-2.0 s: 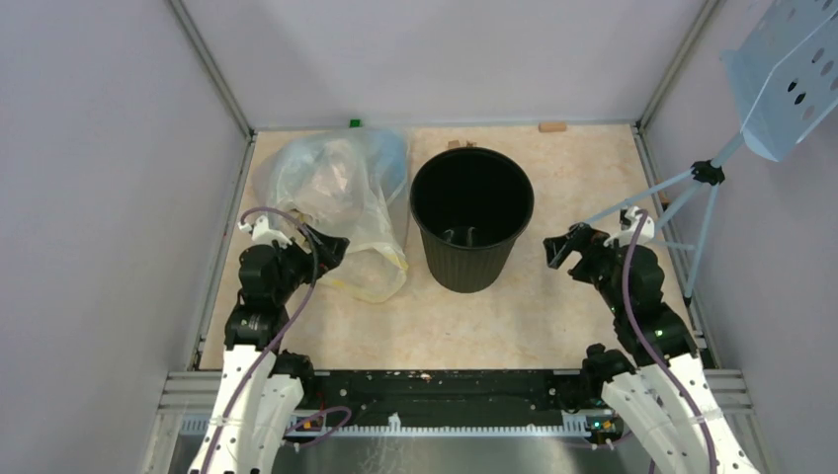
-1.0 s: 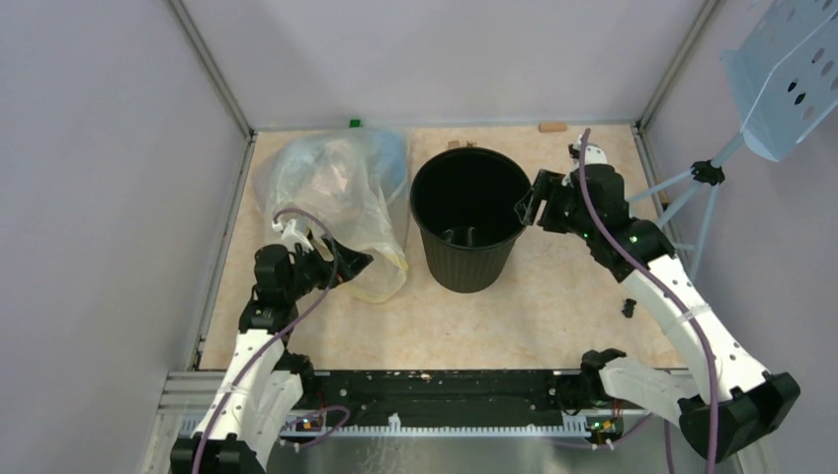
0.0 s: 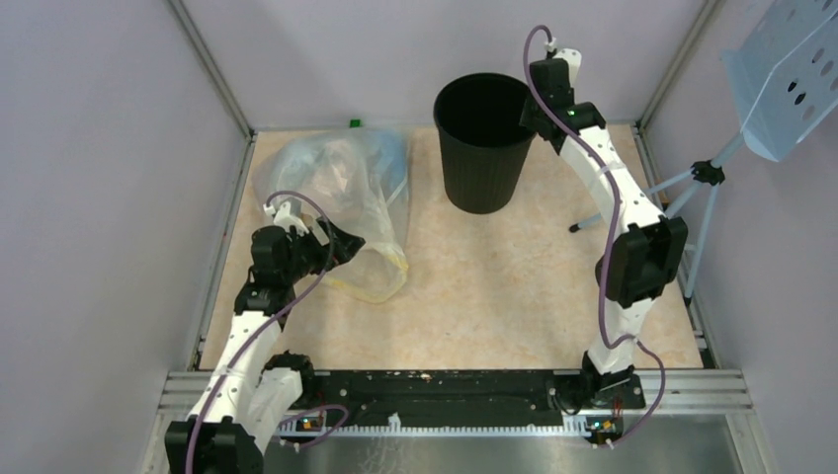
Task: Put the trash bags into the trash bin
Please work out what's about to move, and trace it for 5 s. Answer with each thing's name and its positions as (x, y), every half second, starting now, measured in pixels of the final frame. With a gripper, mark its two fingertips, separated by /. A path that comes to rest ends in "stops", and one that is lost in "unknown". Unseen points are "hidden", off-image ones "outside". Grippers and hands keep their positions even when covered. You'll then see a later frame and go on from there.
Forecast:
large translucent bag with yellow rim: (338, 210) (338, 210) (338, 210) (338, 210) (340, 207) (358, 207) stops
robot's left gripper: (338, 250)/(362, 239) (329, 244)/(355, 233) (310, 250)/(337, 233) (295, 251)/(322, 232) (323, 240)/(351, 233) (372, 227)/(406, 247) (388, 221)/(412, 251) (387, 228)/(387, 228) (412, 195)/(412, 195) (432, 203)/(432, 203) (358, 208)/(396, 222)
robot's right gripper: (529, 116)/(541, 118) (504, 120)/(538, 114) (405, 235)/(421, 216) (383, 255)/(398, 238) (410, 237)/(410, 237) (460, 219)/(460, 219) (462, 217)/(462, 217) (460, 218)/(461, 218) (462, 224)/(479, 216) (449, 242)/(463, 233) (414, 239)/(433, 239)

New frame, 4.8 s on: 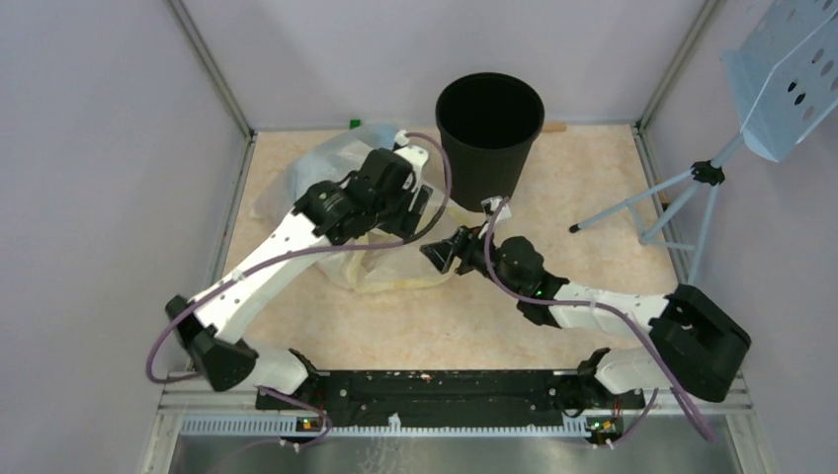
pink plastic bag: hidden hidden hidden hidden hidden hidden hidden (359, 216) (354, 215) (355, 214) (382, 218)
robot's left gripper: (383, 208)/(412, 222) (341, 220)/(381, 234) (360, 211)/(396, 232) (360, 200)/(398, 218) (367, 189)/(389, 195) (364, 191)/(364, 191) (366, 213)/(366, 213) (337, 217)/(337, 217) (316, 222)/(316, 222) (328, 220)/(328, 220) (342, 226)/(342, 226)
robot's right gripper: (422, 245)/(441, 240) (400, 207)/(410, 208) (393, 193)/(400, 193) (391, 175)/(396, 178) (398, 165)/(401, 170) (429, 179)/(435, 181) (419, 243)/(422, 240) (373, 249)/(373, 249) (344, 217)/(367, 210) (352, 216)/(353, 215) (397, 229)/(397, 228)

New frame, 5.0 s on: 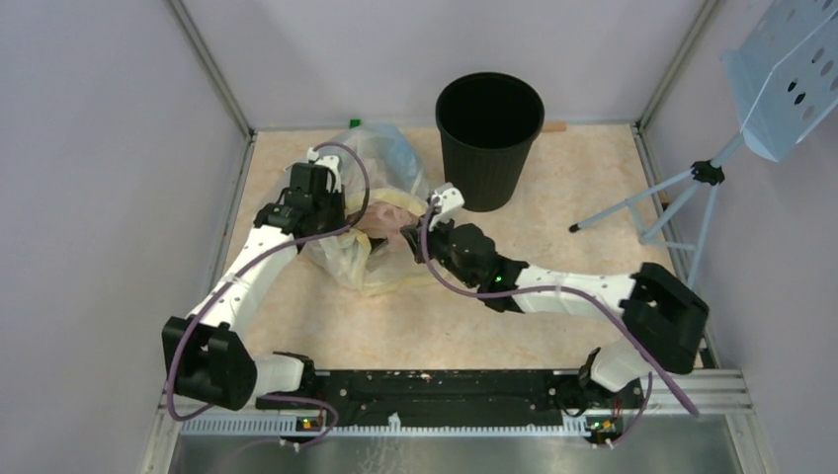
large translucent bag with yellow rim: (360, 210) (360, 212) (361, 211) (360, 206) (338, 169) (346, 181) (361, 203) (354, 199) (352, 201) (343, 205) (337, 207)
pink plastic bag: (385, 219) (429, 224) (492, 229) (583, 236) (529, 256) (486, 302) (479, 328) stops
crumpled black bag: (376, 244) (398, 251) (406, 250) (412, 245) (387, 193) (386, 196) (393, 215) (392, 216) (384, 217) hidden hidden
robot's left gripper: (344, 225)/(344, 225) (364, 231)/(364, 231) (364, 204)/(364, 204) (372, 174)/(372, 174) (285, 96)/(285, 96) (277, 111)/(277, 111) (366, 183)/(366, 183) (345, 166)/(345, 166) (345, 178)/(345, 178) (367, 234)/(385, 232) (365, 232)/(391, 233)
robot's right gripper: (401, 228)/(402, 228) (460, 218)/(460, 218) (541, 209)/(541, 209) (624, 202)/(624, 202) (521, 240)/(522, 240) (475, 258)/(501, 249) (458, 261)/(487, 251) (433, 259)/(458, 252) (409, 229)/(409, 229) (362, 208)/(362, 208) (361, 212)/(361, 212)

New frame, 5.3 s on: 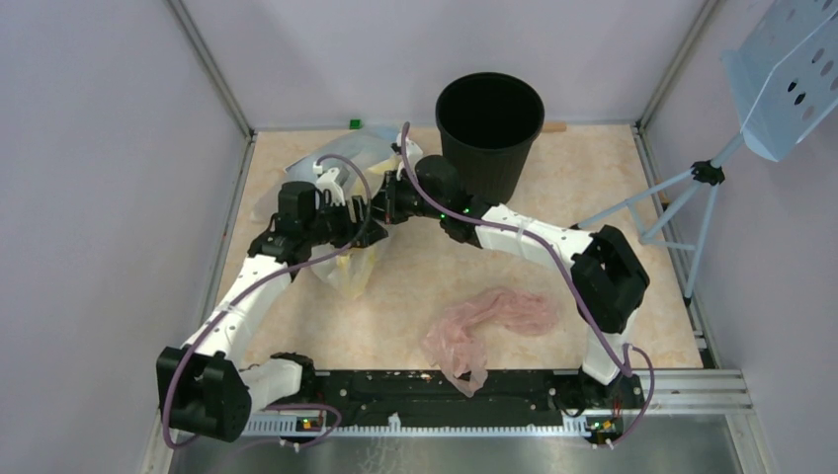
large translucent bag with yellow rim: (337, 207) (344, 203) (330, 182) (328, 180) (334, 197) (325, 194) stops
pink plastic bag: (479, 329) (479, 329) (479, 329) (479, 329) (476, 329) (466, 330) (465, 328) (461, 322) (454, 310) (471, 304) (471, 304)
robot's left gripper: (368, 232)/(387, 232) (370, 224)/(370, 224) (309, 177)/(309, 177) (335, 180)/(366, 170) (336, 193)/(372, 194) (405, 305)/(432, 318) (417, 336)/(443, 346) (424, 338)/(427, 339) (409, 322)/(409, 322) (413, 295)/(430, 303) (422, 293)/(448, 307)
robot's right gripper: (361, 212)/(361, 212) (384, 218)/(396, 215) (430, 240)/(459, 233) (516, 279)/(546, 292) (530, 306)/(555, 322) (518, 300)/(519, 301) (500, 285)/(529, 297) (507, 288)/(522, 294) (530, 260)/(530, 260) (531, 239)/(560, 247) (525, 263)/(548, 272)

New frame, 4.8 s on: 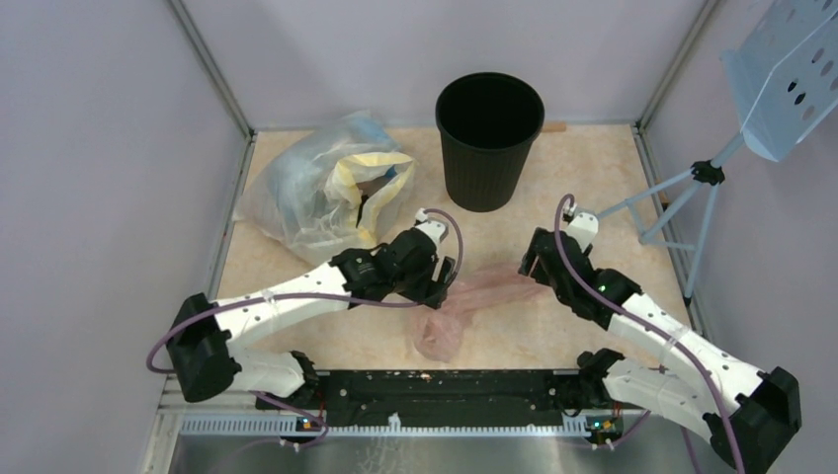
pink plastic bag: (471, 304) (471, 304) (471, 304) (482, 295) (505, 260) (512, 266) (493, 274) (487, 276) (484, 272) (479, 266) (475, 261)
robot's left gripper: (415, 283)/(444, 296) (430, 331)/(458, 348) (431, 328)/(463, 352) (416, 338)/(416, 338) (410, 333)/(410, 333) (451, 351)/(451, 351) (438, 329)/(438, 329) (435, 327)/(435, 327) (432, 329)/(432, 329) (397, 298)/(397, 298) (390, 296)/(390, 296)
robot's right gripper: (526, 256)/(553, 264) (526, 266)/(549, 276) (521, 273)/(542, 283) (540, 271)/(541, 271) (558, 211)/(558, 212) (548, 188)/(552, 190) (528, 209)/(554, 214) (538, 257)/(550, 260) (531, 264)/(534, 265) (565, 252)/(565, 252) (564, 249)/(571, 254)

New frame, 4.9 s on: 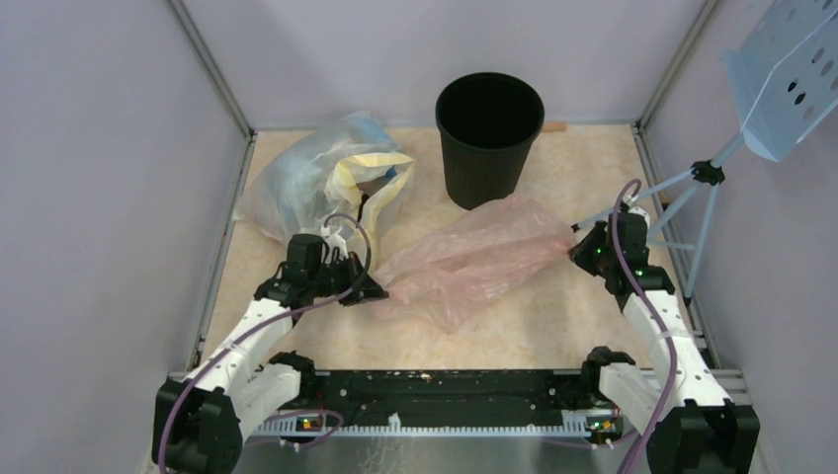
pink plastic bag: (475, 261) (477, 263) (478, 264) (477, 261) (487, 247) (475, 237) (467, 264) stops
robot's left gripper: (388, 294)/(388, 294) (401, 298)/(401, 298) (410, 304)/(410, 304) (405, 293)/(405, 293) (394, 273)/(394, 273) (386, 217)/(386, 217) (372, 229)/(393, 227) (401, 277)/(430, 287) (410, 312)/(429, 318) (415, 322)/(428, 325) (403, 316)/(403, 316)
robot's right gripper: (571, 250)/(574, 252) (488, 273)/(509, 267) (435, 305)/(451, 277) (482, 265)/(483, 265) (566, 265)/(567, 265) (499, 295)/(503, 291) (466, 315)/(486, 294) (525, 263)/(549, 268) (542, 260)/(564, 271) (546, 263)/(552, 266) (556, 256)/(556, 256)

